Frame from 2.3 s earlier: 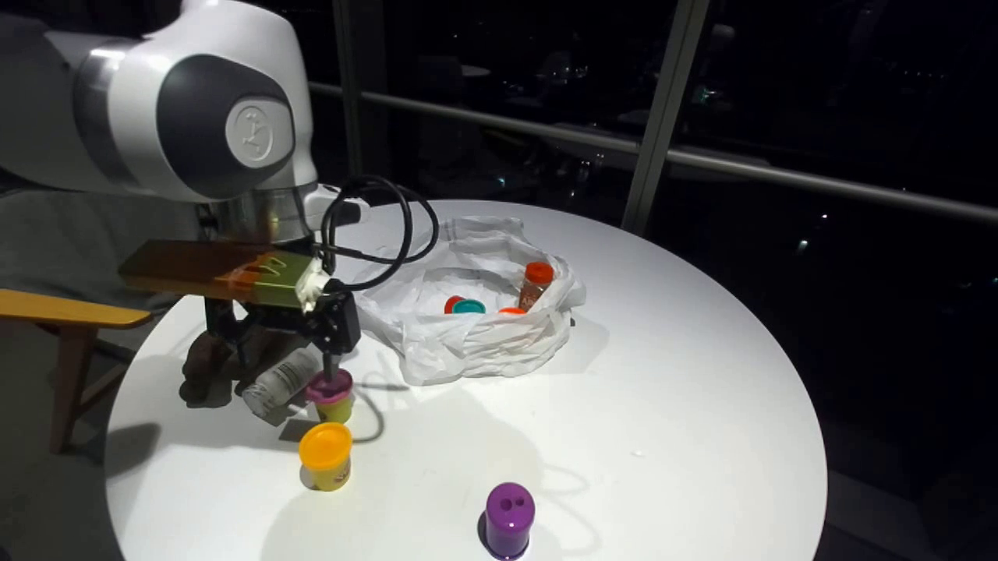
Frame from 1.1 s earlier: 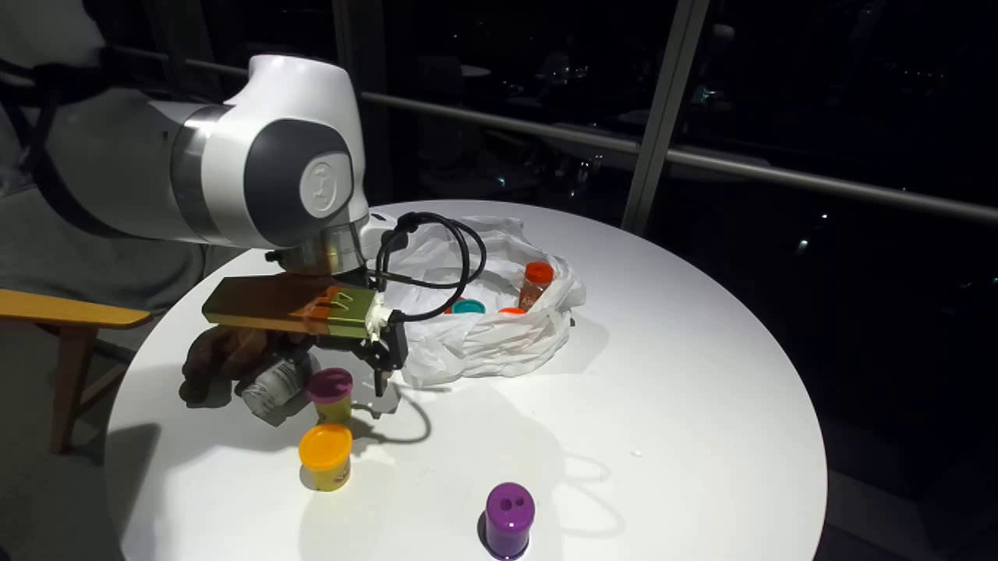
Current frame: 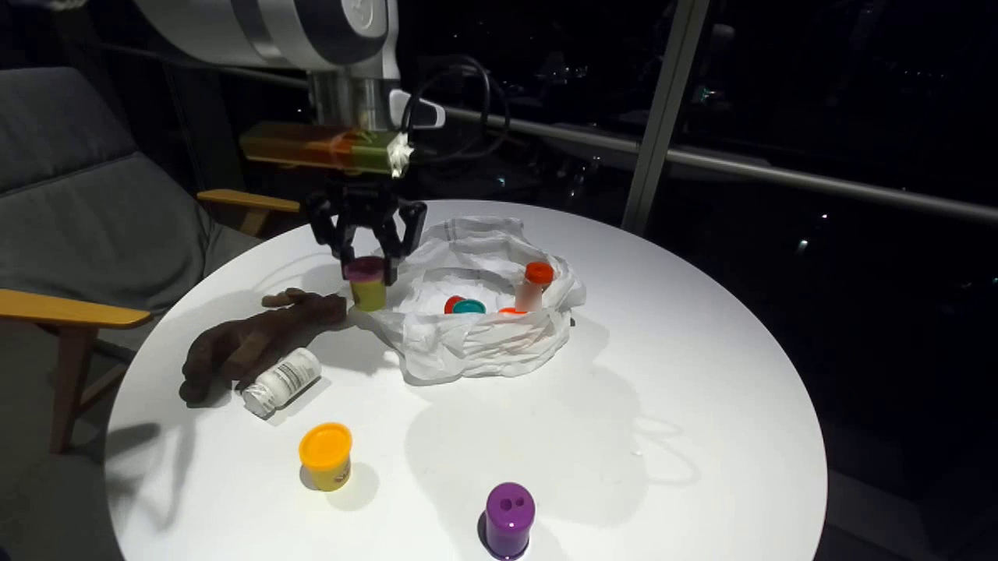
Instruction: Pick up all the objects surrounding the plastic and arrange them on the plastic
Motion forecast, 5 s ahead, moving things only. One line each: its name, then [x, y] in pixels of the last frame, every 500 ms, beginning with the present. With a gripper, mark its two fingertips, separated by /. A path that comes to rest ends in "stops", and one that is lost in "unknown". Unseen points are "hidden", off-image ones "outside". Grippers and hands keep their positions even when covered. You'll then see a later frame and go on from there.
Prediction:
yellow tub with pink lid: [366, 284] [394, 253] [410, 266] [446, 265] [472, 279] [479, 288] stops
gripper: [390, 283]/[353, 278] [416, 252]/[381, 248] [430, 265]/[399, 261] [465, 257]/[436, 254] [490, 282]/[462, 279] [499, 280]/[461, 275] [481, 245]/[431, 241] [462, 248]/[404, 241] [446, 270]/[383, 257] [378, 401]/[304, 376] [348, 453]/[267, 431]

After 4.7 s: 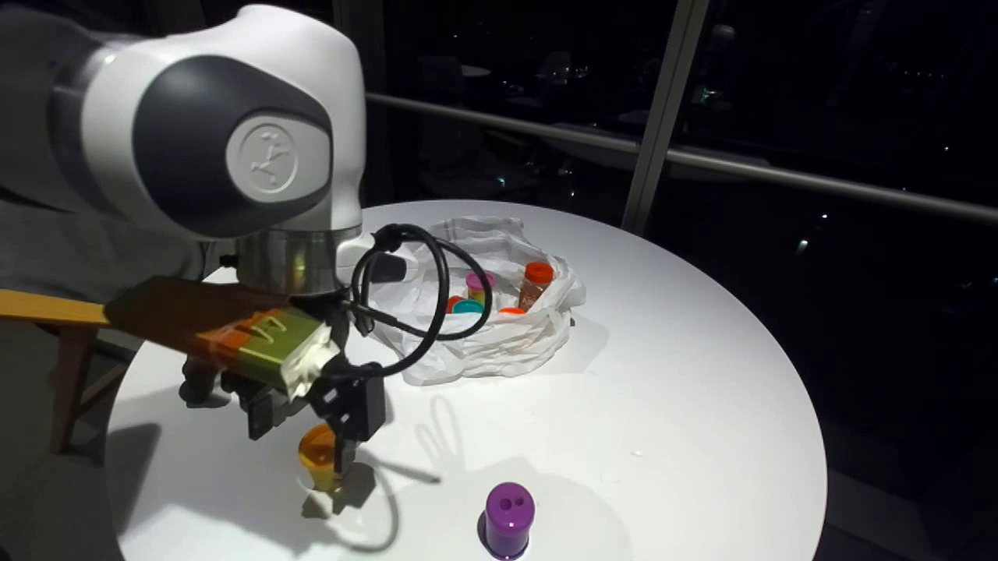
yellow tub with orange lid: [326, 457] [326, 457] [326, 457] [326, 457] [327, 454] [340, 418] [381, 320] [433, 279] [446, 275] [440, 277] [432, 286]
gripper: [342, 460]/[264, 431] [360, 436]/[281, 417] [361, 443]/[282, 424] [367, 454]/[290, 435] [352, 469]/[297, 455] [356, 444]/[318, 435] [399, 325]/[363, 320] [455, 283]/[424, 279] [463, 289]/[436, 284] [452, 283]/[426, 279] [443, 299]/[418, 295]

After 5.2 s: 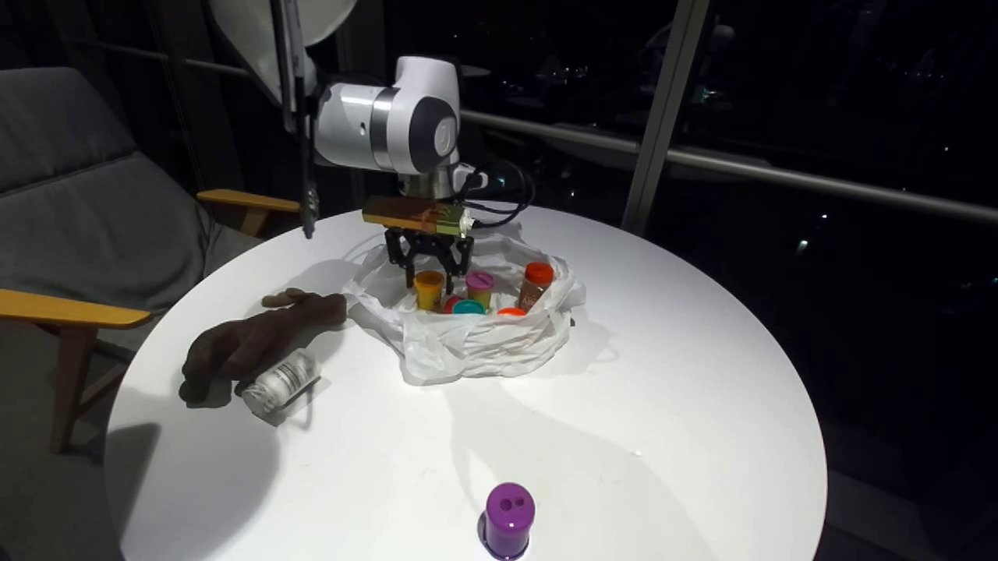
gripper: [448, 292]/[413, 287] [458, 246]/[409, 240] [490, 223]/[430, 220] [536, 290]/[461, 287] [568, 387]/[483, 381] [570, 423]/[486, 408] [533, 476]/[452, 442] [532, 490]/[452, 451] [536, 514]/[456, 472] [538, 524]/[476, 491] [539, 519]/[496, 496]

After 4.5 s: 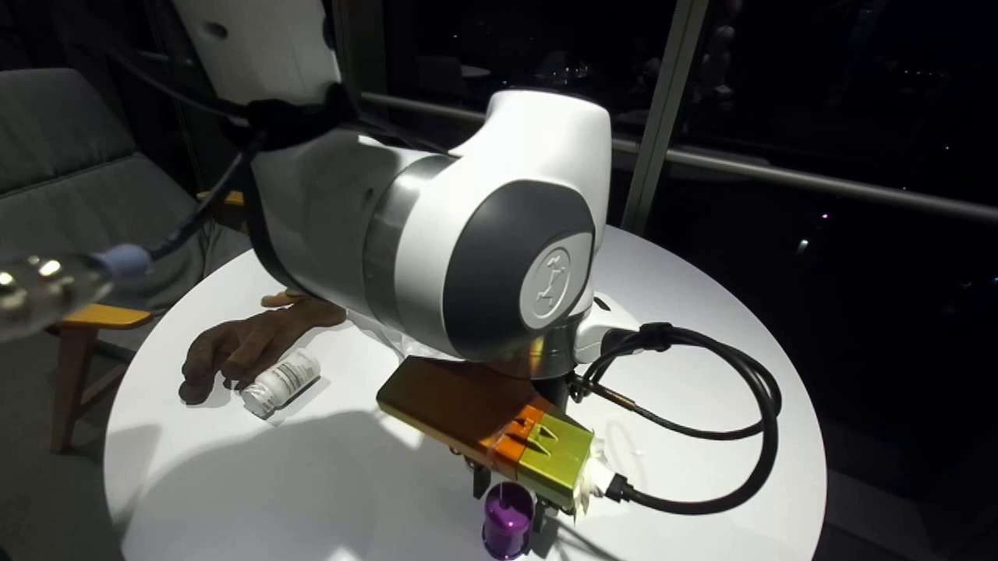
purple plastic shaker: [508, 520] [514, 522] [506, 436] [483, 311] [495, 276] [502, 280] [508, 289] [514, 296] [521, 293] stops
gripper: [537, 523]/[479, 492] [540, 520]/[496, 496] [539, 443]/[494, 424] [508, 297]/[470, 289] [514, 265]/[482, 261] [528, 268]/[500, 264] [529, 279]/[501, 275] [528, 285]/[489, 279] [508, 201]/[456, 197] [456, 217]/[400, 210] [347, 339]/[287, 320]

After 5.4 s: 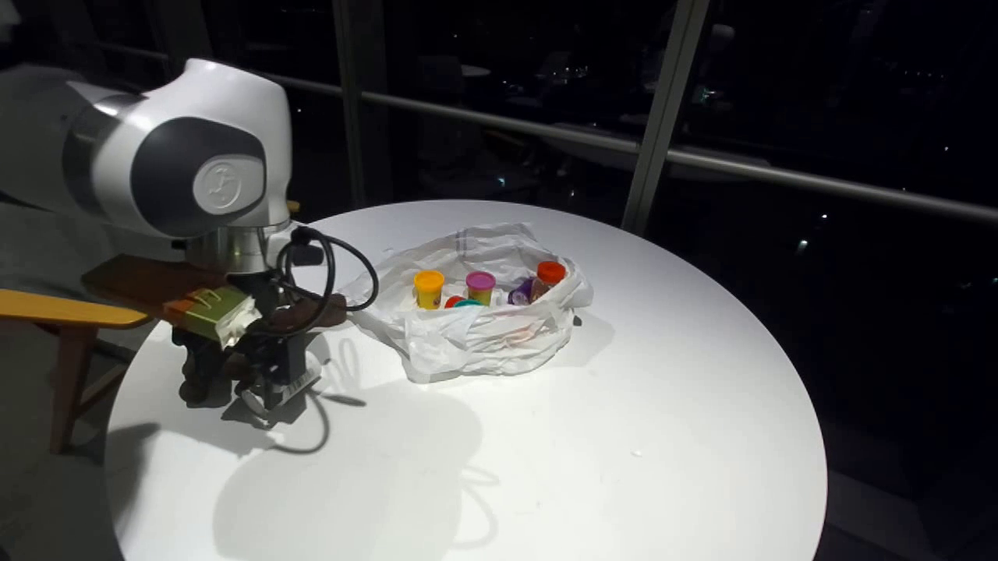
white pill bottle: [282, 382] [283, 380] [283, 377] [283, 374] [284, 367] [298, 356] [352, 290] [422, 221] [428, 229] [420, 262] [411, 296]
gripper: [270, 401]/[206, 378] [259, 395]/[205, 379] [270, 400]/[239, 392] [300, 393]/[246, 380] [300, 382]/[262, 374] [305, 374]/[277, 367] [368, 301]/[337, 298] [460, 213]/[426, 210] [440, 253]/[408, 244] [427, 295]/[397, 285] [428, 321]/[399, 309]

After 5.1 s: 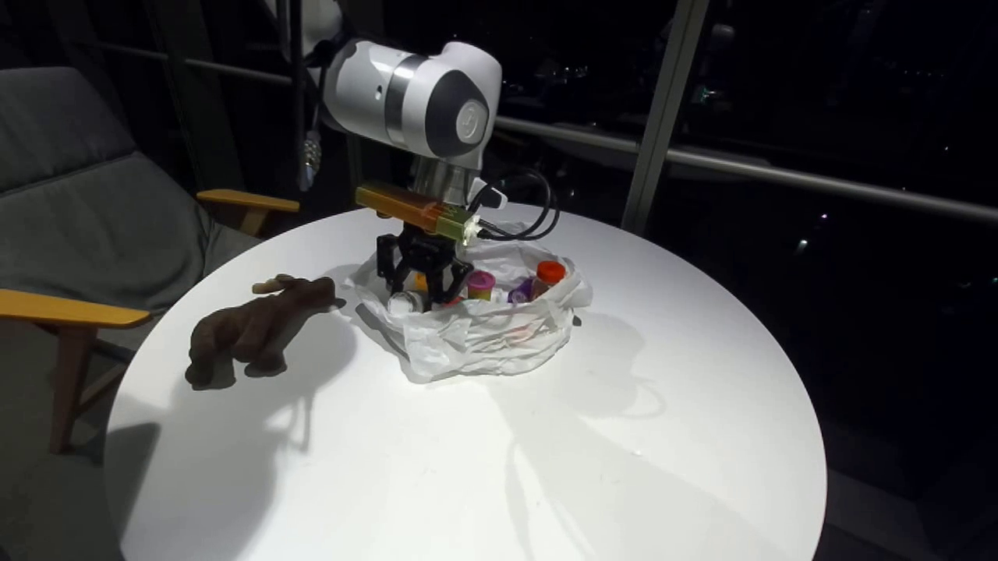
white pill bottle: [409, 305] [406, 304] [404, 302] [396, 328] [388, 335] stops
gripper: [426, 323]/[396, 311] [419, 298]/[389, 285] [417, 326]/[388, 311] [432, 306]/[388, 285] [442, 278]/[393, 255] [440, 253]/[392, 231] [421, 263]/[377, 243] [448, 249]/[405, 238] [447, 245]/[402, 236] [397, 281]/[347, 268] [349, 340]/[290, 327]

